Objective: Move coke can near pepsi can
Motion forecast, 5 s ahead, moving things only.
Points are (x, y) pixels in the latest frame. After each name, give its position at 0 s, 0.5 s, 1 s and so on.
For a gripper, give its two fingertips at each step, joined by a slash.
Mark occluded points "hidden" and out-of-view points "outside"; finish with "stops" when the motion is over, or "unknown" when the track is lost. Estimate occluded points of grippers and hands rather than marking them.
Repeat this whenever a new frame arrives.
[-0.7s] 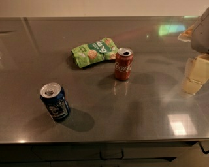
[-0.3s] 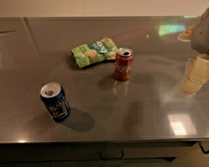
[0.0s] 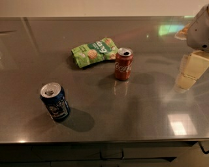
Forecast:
red Coca-Cola can: (123, 64) (123, 64) (123, 64) (123, 64) (123, 64) (123, 64) (123, 64) (123, 63) (121, 62) (115, 63) (106, 70)
robot gripper: (179, 91)/(176, 37) (166, 80)/(168, 31) (155, 73)/(160, 29) (146, 70)/(152, 31) (139, 72)/(145, 36) (131, 72)/(137, 39) (126, 70)/(130, 45) (122, 66)/(124, 51) (120, 64)/(123, 49) (114, 66)/(117, 50) (107, 74)/(110, 56)

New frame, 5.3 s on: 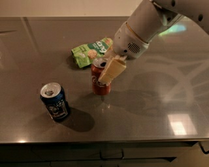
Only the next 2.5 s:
red Coca-Cola can: (101, 77) (93, 82) (87, 87) (84, 90) (82, 92) (80, 93)
robot gripper: (101, 81)/(104, 63) (93, 88)/(95, 68) (87, 93)/(89, 72) (84, 97)/(85, 77) (81, 99)/(83, 79) (80, 100)/(82, 80)

